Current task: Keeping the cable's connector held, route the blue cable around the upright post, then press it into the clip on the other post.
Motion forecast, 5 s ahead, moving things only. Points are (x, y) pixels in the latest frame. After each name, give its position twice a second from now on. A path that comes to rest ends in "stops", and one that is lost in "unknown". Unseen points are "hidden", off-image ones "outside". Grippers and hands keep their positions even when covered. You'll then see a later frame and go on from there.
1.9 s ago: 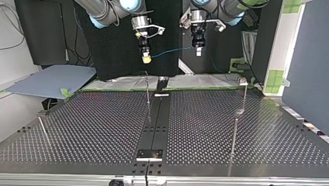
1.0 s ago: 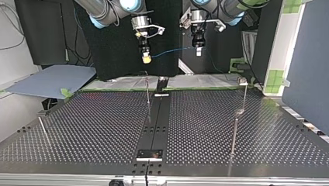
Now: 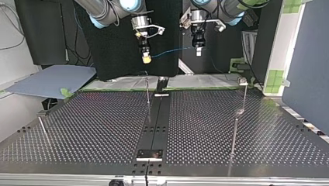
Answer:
blue cable with connector: (185, 49) (185, 49) (185, 47) (185, 46) (186, 45) (186, 43) (187, 44) (191, 51) (196, 59) (202, 68) (209, 79)
robot's left gripper: (198, 54) (198, 54) (196, 50) (196, 50) (196, 50) (196, 50) (195, 51) (200, 54) (208, 63) (218, 75) (228, 87)
robot's right gripper: (147, 59) (147, 59) (147, 59) (147, 59) (153, 52) (152, 47) (155, 51) (155, 62) (155, 70) (159, 77) (162, 87)

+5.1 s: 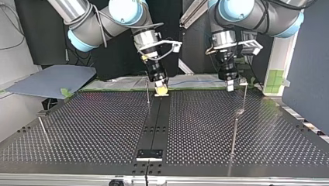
blue cable with connector: (210, 81) (216, 90) (218, 102) (219, 117) (222, 130) (221, 132) (220, 128) (218, 124) (218, 124) (217, 124) (214, 121)
robot's left gripper: (230, 88) (246, 102) (252, 118) (258, 139) (275, 161) (271, 156) (261, 144) (256, 135) (252, 134) (246, 128) (236, 126)
robot's right gripper: (162, 89) (164, 98) (164, 108) (160, 117) (162, 121) (157, 123) (155, 123) (157, 118) (160, 111) (162, 108) (162, 103)

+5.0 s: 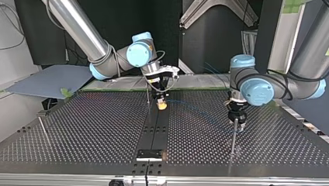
blue cable with connector: (214, 121) (212, 124) (211, 121) (209, 120) (208, 119) (207, 118) (204, 116) (202, 117) (200, 118) (199, 118) (198, 120)
robot's left gripper: (236, 126) (236, 126) (234, 129) (234, 129) (232, 128) (232, 127) (232, 127) (230, 126) (231, 127) (230, 126) (228, 126)
robot's right gripper: (162, 103) (160, 95) (158, 92) (156, 86) (156, 82) (155, 76) (149, 68) (142, 67) (138, 68) (137, 67) (136, 73)

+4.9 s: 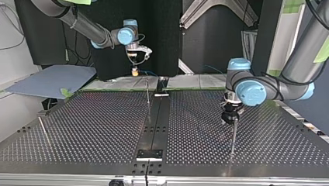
robot's left gripper: (229, 126) (227, 126) (227, 121) (234, 121) (243, 124) (240, 119) (244, 121) (241, 116) (241, 117) (239, 111) (244, 109)

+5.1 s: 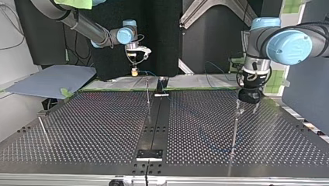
robot's left gripper: (247, 108) (252, 108) (256, 117) (249, 123) (252, 129) (256, 135) (250, 136) (250, 132) (244, 127) (249, 123) (251, 120)

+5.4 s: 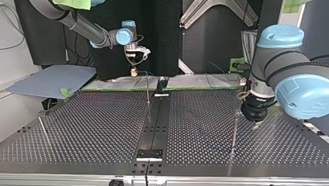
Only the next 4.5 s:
robot's left gripper: (250, 121) (247, 122) (224, 122) (202, 123) (193, 123) (196, 129) (197, 128) (193, 121) (192, 116) (189, 109)

